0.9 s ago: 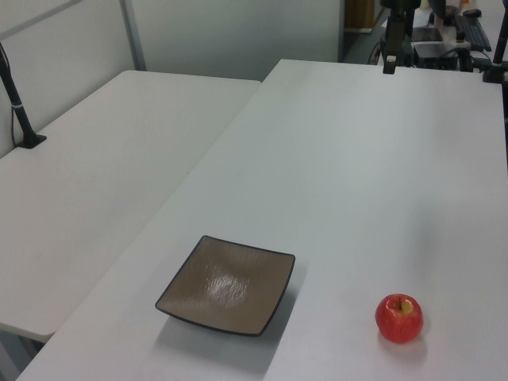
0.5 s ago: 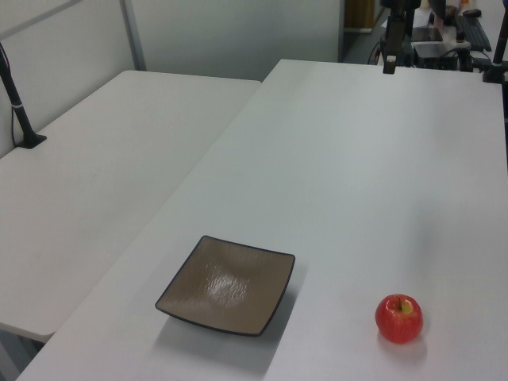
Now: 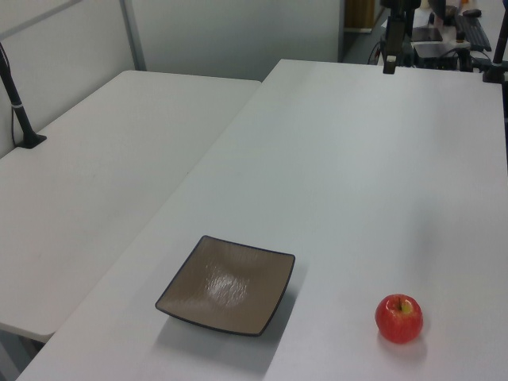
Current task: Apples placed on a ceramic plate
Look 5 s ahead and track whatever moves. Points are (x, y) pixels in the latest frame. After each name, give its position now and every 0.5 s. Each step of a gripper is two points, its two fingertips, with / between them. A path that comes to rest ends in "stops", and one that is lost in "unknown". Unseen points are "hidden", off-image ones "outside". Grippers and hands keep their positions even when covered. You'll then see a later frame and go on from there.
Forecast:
red apple: (398, 318) (398, 318) (398, 318) (398, 318) (398, 318) (398, 318) (398, 318) (398, 318) (399, 318) (398, 315) (388, 286)
gripper: (390, 62)/(389, 74) (395, 61)/(395, 73) (410, 72)/(415, 88) (420, 146)/(433, 171) (421, 218)/(441, 252) (408, 267)/(428, 304) (398, 282)/(419, 320) (397, 290)/(418, 329) (400, 302)/(423, 340) (403, 310)/(420, 338) (393, 293)/(409, 321)

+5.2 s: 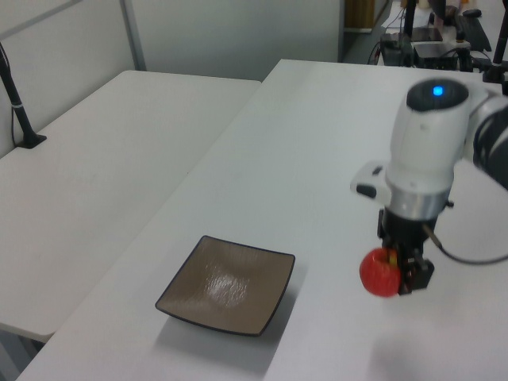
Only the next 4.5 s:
red apple: (383, 272) (364, 192) (313, 191) (259, 230) (238, 268) (232, 283) (225, 285) stops
gripper: (389, 265)/(403, 293) (375, 190)/(382, 212) (323, 184)/(324, 203) (265, 236)/(264, 255) (246, 275)/(244, 296) (244, 275)/(243, 301) (239, 261)/(239, 293) (267, 174)/(265, 202) (360, 57)/(351, 70) (408, 46)/(395, 59)

